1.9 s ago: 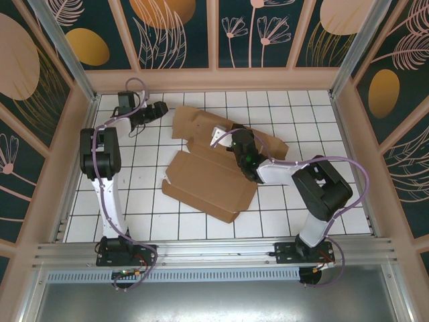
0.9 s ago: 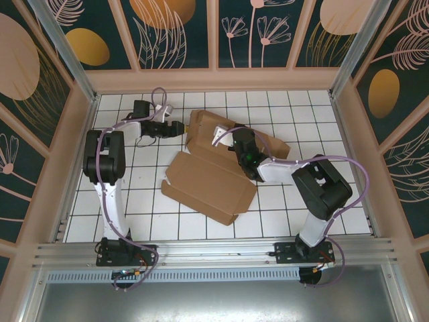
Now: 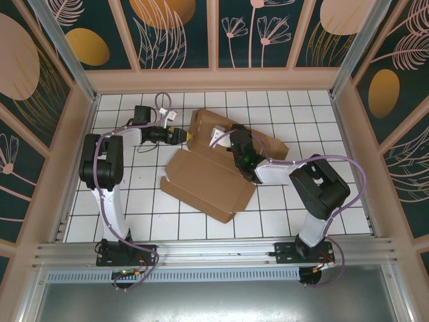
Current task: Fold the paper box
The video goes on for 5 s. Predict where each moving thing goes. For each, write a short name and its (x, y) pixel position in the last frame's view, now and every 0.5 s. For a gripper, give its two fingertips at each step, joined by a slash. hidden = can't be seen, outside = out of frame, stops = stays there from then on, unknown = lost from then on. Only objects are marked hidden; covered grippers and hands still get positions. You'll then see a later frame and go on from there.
brown cardboard box: (219, 163) (217, 162) (214, 162) (214, 162) (210, 162) (207, 161) (206, 161) stops
robot's right gripper: (236, 125)/(236, 125) (233, 126)/(233, 125) (229, 128)/(229, 128) (227, 132)/(227, 132) (223, 130)/(223, 130) (220, 130)/(220, 130) (218, 130)/(218, 130) (217, 130)/(217, 130) (215, 131)/(215, 131) (212, 136)/(213, 129) (189, 143)/(198, 125)

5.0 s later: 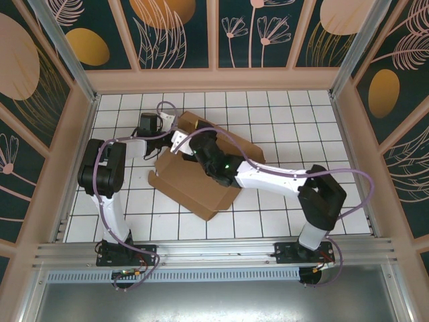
brown cardboard box: (204, 163) (211, 170) (213, 170) (214, 168) (214, 168) (214, 168) (211, 169) (208, 170) (207, 170) (210, 170) (212, 170)
robot's left gripper: (183, 136)/(186, 137) (191, 139)/(194, 140) (191, 139)/(195, 140) (190, 137)/(197, 139) (189, 135)/(197, 138) (192, 131)/(196, 134) (193, 131)/(197, 133) (195, 131)/(195, 132) (195, 129)/(198, 131) (197, 130)/(198, 130) (188, 133)/(188, 134)
robot's right gripper: (189, 143)/(198, 124) (210, 90)/(228, 89) (198, 115)/(212, 118) (200, 118)/(211, 120) (200, 119)/(211, 120) (199, 120)/(210, 121) (198, 120)/(208, 123) (197, 121)/(206, 124) (197, 122)/(205, 126) (201, 120)/(211, 125) (202, 122)/(213, 126)

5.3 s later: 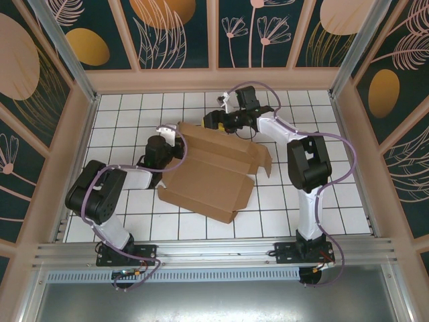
brown cardboard box: (212, 170) (214, 174) (216, 172) (215, 173) (214, 174) (214, 174) (214, 173) (213, 173) (214, 170) (211, 154) (208, 136)
robot's left gripper: (181, 136)/(182, 136) (184, 140)/(184, 140) (182, 140)/(188, 141) (183, 139)/(189, 140) (187, 140)/(188, 140) (179, 146)/(188, 147) (182, 138)/(190, 140) (190, 138)/(190, 138) (189, 138)/(189, 138) (178, 134)/(178, 134) (179, 125)/(179, 125)
robot's right gripper: (202, 125)/(213, 128) (191, 123)/(200, 124) (189, 131)/(197, 131) (191, 130)/(198, 131) (191, 130)/(198, 131) (193, 129)/(200, 130) (193, 129)/(199, 131) (194, 128)/(200, 129) (203, 124)/(212, 127) (243, 103)/(254, 109) (266, 112)/(272, 122)

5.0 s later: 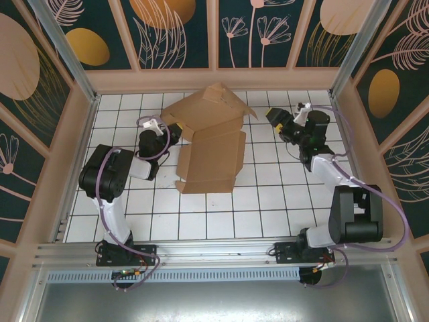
robot's left gripper: (179, 125)/(179, 125) (181, 125)/(181, 124) (181, 124)/(181, 124) (180, 124)/(180, 124) (180, 124)/(181, 124) (178, 126)/(179, 125) (178, 127)/(178, 127) (176, 128)/(177, 128) (176, 130)/(176, 129) (173, 131)/(173, 131) (171, 131)/(171, 131)
robot's right gripper: (266, 112)/(273, 122) (239, 114)/(242, 121) (240, 117)/(242, 125) (238, 116)/(239, 123) (233, 112)/(235, 117) (235, 116)/(235, 116) (237, 119)/(237, 120) (244, 110)/(253, 116) (245, 88)/(258, 92) (198, 73)/(210, 73) (204, 89)/(214, 91)

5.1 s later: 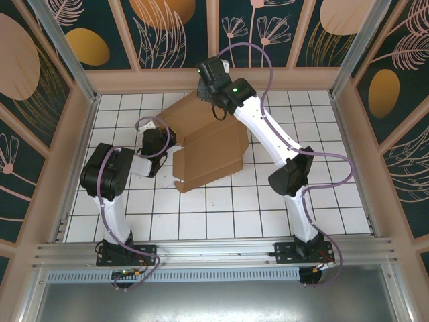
brown cardboard box: (206, 135) (206, 135) (207, 135) (211, 136) (214, 137) (215, 137) stops
robot's left gripper: (171, 131)/(171, 131) (171, 131)/(171, 131) (172, 131)/(173, 131) (180, 125)/(180, 125) (183, 123)/(183, 123) (183, 126)/(183, 126) stops
robot's right gripper: (204, 89)/(213, 91) (207, 90)/(208, 90) (202, 91)/(222, 92) (268, 90)/(281, 95) (240, 103)/(249, 104) (231, 111)/(240, 109) (232, 110)/(241, 107) (242, 113)/(252, 109) (240, 110)/(250, 104) (232, 113)/(241, 108) (235, 109)/(242, 105)

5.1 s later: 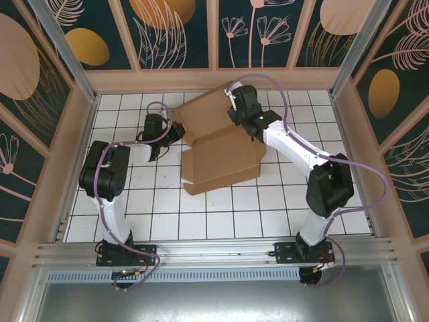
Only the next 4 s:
robot's right gripper: (237, 108)/(243, 105) (241, 106)/(242, 106) (237, 104)/(244, 101) (244, 102)/(244, 102) (243, 103)/(247, 100) (243, 102)/(247, 100) (244, 103)/(245, 102) (232, 108)/(248, 99) (230, 99)/(251, 92)

